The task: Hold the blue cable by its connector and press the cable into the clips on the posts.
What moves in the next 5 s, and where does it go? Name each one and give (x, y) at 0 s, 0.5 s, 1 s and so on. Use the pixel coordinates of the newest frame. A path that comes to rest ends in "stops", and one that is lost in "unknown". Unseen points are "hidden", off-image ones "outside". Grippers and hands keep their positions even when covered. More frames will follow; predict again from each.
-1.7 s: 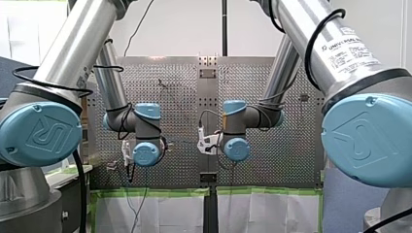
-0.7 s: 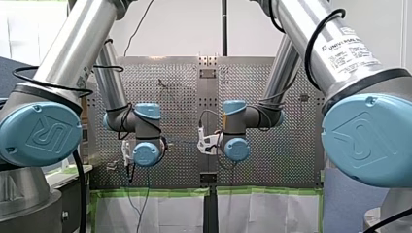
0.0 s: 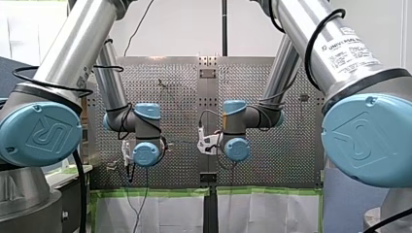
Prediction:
robot's left gripper: (162, 142) (162, 142) (162, 142) (162, 142) (162, 142) (162, 142) (162, 142) (162, 142) (158, 155) stops
robot's right gripper: (219, 138) (219, 138) (219, 138) (219, 138) (219, 138) (219, 138) (219, 138) (219, 138) (220, 138) (221, 142) (222, 151)

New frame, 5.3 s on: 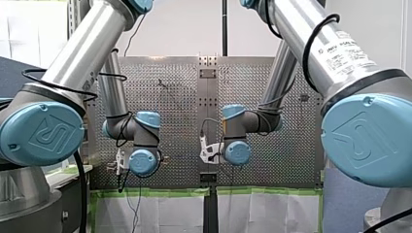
blue cable: (156, 180) (154, 173) (153, 165) (151, 160) (149, 155) (148, 151) (147, 150) (147, 149) stops
robot's left gripper: (157, 156) (153, 148) (153, 127) (151, 109) (152, 95) (151, 88) (150, 82) (155, 85) (155, 88) (154, 81) (151, 81)
robot's right gripper: (223, 150) (219, 127) (217, 104) (211, 105) (204, 97) (200, 91) (200, 87) (199, 90) (200, 90) (195, 84) (196, 79)

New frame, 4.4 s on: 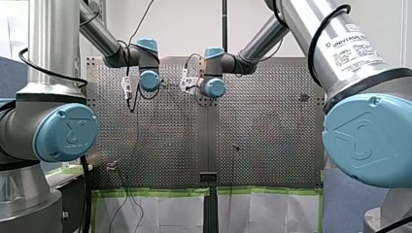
robot's left gripper: (154, 83) (151, 81) (152, 82) (146, 84) (149, 83) (145, 83) (152, 86) (152, 86) (151, 86) (152, 92) (152, 95)
robot's right gripper: (196, 87) (196, 79) (197, 80) (196, 82) (198, 82) (202, 86) (209, 86) stops

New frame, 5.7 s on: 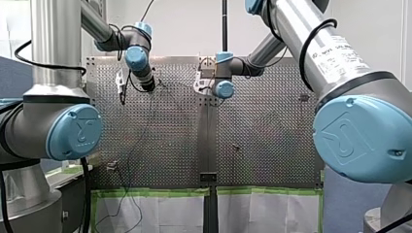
robot's left gripper: (151, 87) (154, 70) (155, 79) (155, 78) (160, 74) (172, 74) (171, 83) stops

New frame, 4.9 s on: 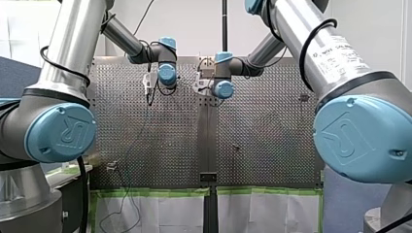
blue cable: (147, 144) (147, 144) (147, 144) (147, 144) (148, 144) (149, 144) (150, 144) (152, 144) (154, 143) (155, 142) (159, 145)
robot's left gripper: (172, 84) (172, 83) (171, 83) (171, 82) (173, 80) (180, 85) (187, 105) (187, 115) (193, 130) (201, 141) (207, 144)
robot's right gripper: (209, 88) (209, 88) (209, 88) (209, 88) (208, 88) (214, 98) (220, 113) (224, 124) (230, 132) (241, 144) (247, 157)

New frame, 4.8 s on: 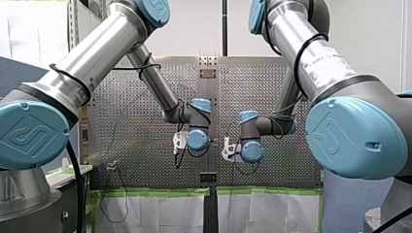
blue cable: (157, 143) (163, 147) (166, 145) (167, 144) (170, 144) (172, 145) (173, 145) (175, 145) (175, 145) (174, 144) (177, 144)
robot's left gripper: (206, 141) (209, 148) (214, 151) (220, 151) (226, 149) (225, 152) (227, 155) (230, 153) (230, 151) (228, 151) (232, 143)
robot's right gripper: (245, 156) (250, 156) (261, 155) (260, 153) (261, 155) (261, 152) (261, 148) (260, 148) (260, 152) (267, 152) (270, 147)

